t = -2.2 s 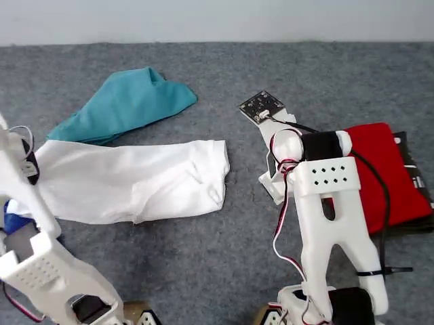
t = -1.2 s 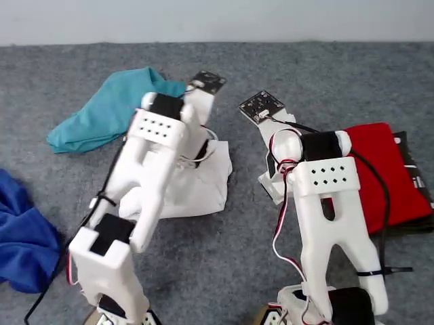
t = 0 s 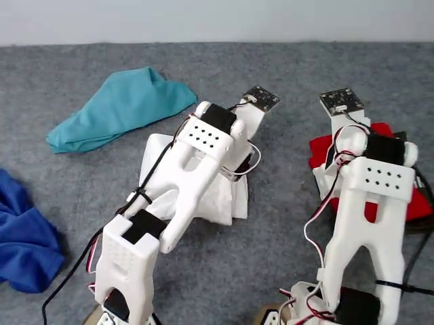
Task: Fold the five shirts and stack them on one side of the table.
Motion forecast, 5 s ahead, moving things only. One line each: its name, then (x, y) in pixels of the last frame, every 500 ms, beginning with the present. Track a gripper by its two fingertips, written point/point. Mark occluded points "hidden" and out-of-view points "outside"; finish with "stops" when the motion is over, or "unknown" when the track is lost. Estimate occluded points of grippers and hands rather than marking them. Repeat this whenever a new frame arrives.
white shirt: (192, 179) (192, 179) (192, 179) (191, 179) (190, 180) (184, 179) (183, 178) (183, 178) (186, 178) (192, 177) (195, 176)
left gripper: (229, 173)/(241, 176) (189, 138)/(205, 143) (126, 157)/(140, 159) (136, 155)/(147, 157) (146, 154)/(154, 154) (141, 149)/(149, 149) (126, 152)/(141, 153) (120, 185)/(136, 188) (118, 202)/(134, 204) stops
right gripper: (332, 196)/(340, 194) (331, 196)/(339, 194) (319, 196)/(327, 193) (319, 197)/(327, 194) (319, 199)/(327, 195) (316, 199)/(324, 195) (285, 191)/(293, 186) (232, 172)/(241, 167) (216, 166)/(225, 161) (220, 163)/(228, 158) (222, 170)/(231, 166)

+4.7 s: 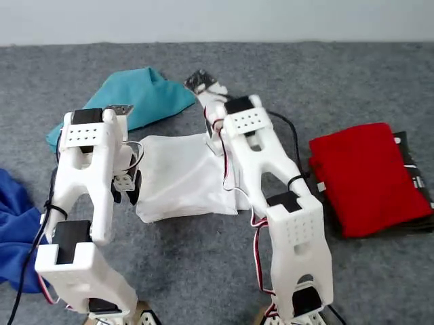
white shirt: (194, 176) (196, 176) (198, 176) (200, 176) (200, 176) (200, 176) (191, 177) (186, 177) (182, 176) (173, 179) (170, 181)
right gripper: (220, 160)/(229, 156) (223, 176)/(232, 172) (226, 193)/(235, 189) (233, 201)/(242, 197) (252, 175)/(261, 170) (235, 178)/(243, 174) (212, 183)/(221, 179) (206, 183)/(215, 179) (204, 183)/(213, 178) (177, 182)/(186, 176) (183, 187)/(190, 182)

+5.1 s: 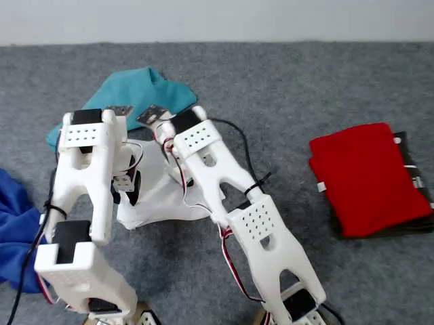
white shirt: (170, 181) (173, 177) (173, 176) (176, 170) (174, 171) (171, 172) stops
left gripper: (117, 204)/(133, 206) (95, 203)/(112, 202) (85, 203)/(102, 202) (85, 203)/(102, 202) (85, 203)/(102, 202) (85, 203)/(102, 202) (85, 203)/(102, 202) (85, 203)/(102, 202) (85, 200)/(102, 198) (113, 187)/(131, 187) (130, 180)/(148, 181)
right gripper: (186, 188)/(193, 183) (190, 183)/(197, 178) (191, 181)/(198, 176) (203, 161)/(210, 157) (186, 160)/(194, 153) (168, 159)/(179, 150) (170, 160)/(182, 150) (176, 161)/(189, 152) (190, 167)/(203, 158) (203, 166)/(216, 157) (209, 168)/(220, 160)

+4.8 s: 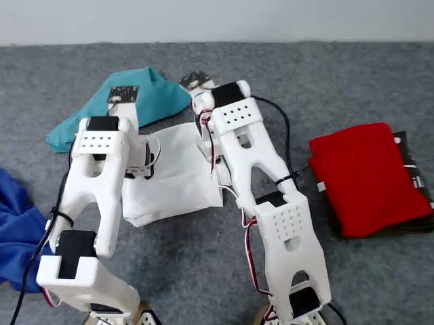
white shirt: (170, 172) (169, 173) (167, 175) (162, 178) (163, 168) (195, 138) (253, 111) (318, 95) (340, 114) (362, 133) (366, 151)
left gripper: (130, 179)/(148, 179) (130, 182)/(148, 183) (130, 186)/(148, 187) (123, 189)/(141, 189) (110, 191)/(127, 189) (105, 192)/(122, 190) stops
right gripper: (212, 166)/(224, 157) (204, 172)/(214, 165) (196, 177)/(204, 172) (188, 183)/(194, 179) (192, 170)/(198, 167) (226, 140)/(232, 137) (280, 121)/(285, 120) (334, 106)/(340, 107) (362, 124)/(368, 125) (390, 141)/(395, 143) (386, 170)/(391, 173)

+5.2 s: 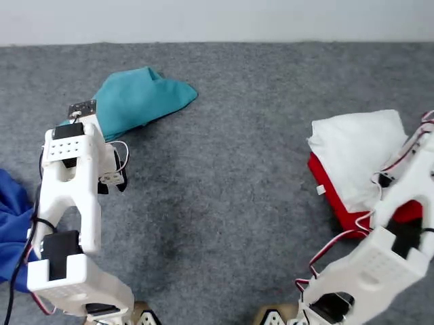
white shirt: (366, 157) (368, 166) (371, 175) stops
royal blue shirt: (20, 237) (20, 237) (20, 237) (20, 237) (20, 237) (20, 237) (20, 237) (20, 237) (22, 236) (23, 234) (44, 222)
left gripper: (105, 194)/(122, 192) (105, 194)/(122, 192) (105, 194)/(122, 192) (105, 194)/(122, 192) (105, 194)/(122, 192) (99, 193)/(116, 190) (83, 190)/(100, 185) (67, 187)/(85, 181) (44, 200)/(57, 195) (21, 214)/(28, 209) (40, 214)/(45, 211)
right gripper: (382, 182)/(387, 185) (384, 192)/(389, 195) (379, 204)/(390, 209) (397, 174)/(410, 182) (383, 188)/(396, 197) (376, 195)/(389, 204) (381, 192)/(393, 200) (385, 190)/(397, 196) (373, 191)/(385, 196) (361, 192)/(373, 195) (353, 192)/(366, 194)

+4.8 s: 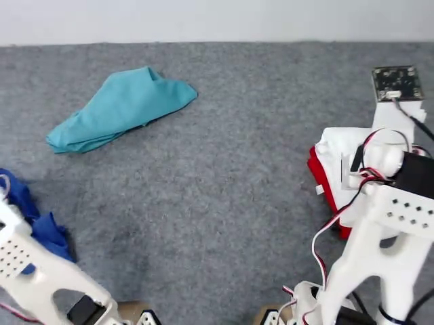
royal blue shirt: (24, 234) (73, 204) (118, 190) (151, 199) (172, 207) stops
left gripper: (7, 222)/(12, 218) (91, 201)/(96, 200) (139, 192)/(144, 194) (128, 197)/(136, 199) (98, 181)/(117, 179) (97, 206)/(116, 204) (101, 216)/(120, 215) (100, 216)/(116, 215) (98, 216)/(113, 216) (100, 221)/(118, 222) (103, 224)/(114, 225)
right gripper: (353, 192)/(366, 194) (353, 192)/(366, 194) (352, 195)/(364, 196) (348, 199)/(361, 200) (348, 199)/(361, 200) (348, 199)/(361, 200) (347, 200)/(360, 202) (346, 203)/(358, 204) stops

